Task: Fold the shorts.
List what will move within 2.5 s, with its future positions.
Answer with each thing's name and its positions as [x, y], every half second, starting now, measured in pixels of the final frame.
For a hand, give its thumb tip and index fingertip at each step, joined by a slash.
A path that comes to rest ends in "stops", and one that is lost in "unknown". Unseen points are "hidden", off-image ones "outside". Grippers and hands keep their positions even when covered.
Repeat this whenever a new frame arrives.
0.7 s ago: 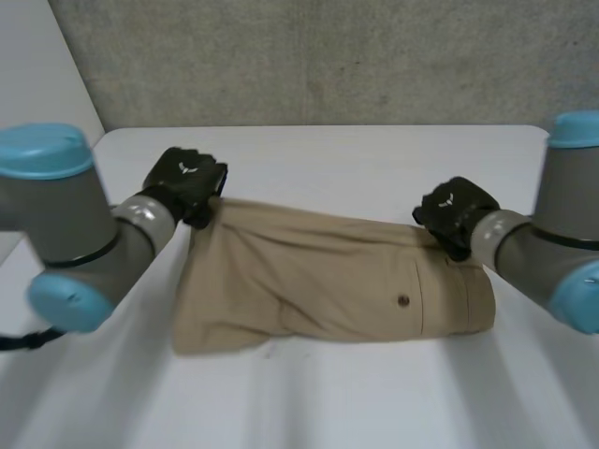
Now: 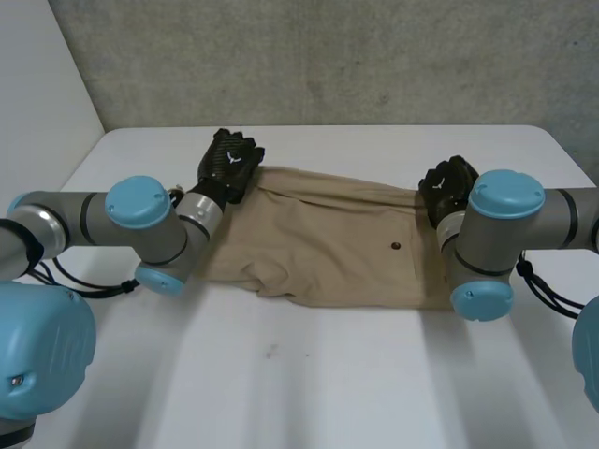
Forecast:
tan shorts: [332, 243] [341, 251] [341, 251] [366, 255] [380, 260] [355, 269]
left robot hand: [247, 185]/[261, 152] [230, 149]/[254, 53] [229, 281]/[257, 181] [229, 286]/[258, 185] [236, 289]/[265, 189] [277, 282]/[297, 196]
right robot hand: [430, 213]/[421, 186] [456, 164]/[446, 74] [463, 302]/[450, 249] [438, 248]/[416, 206] [412, 213]/[383, 175] [380, 259]/[354, 196]

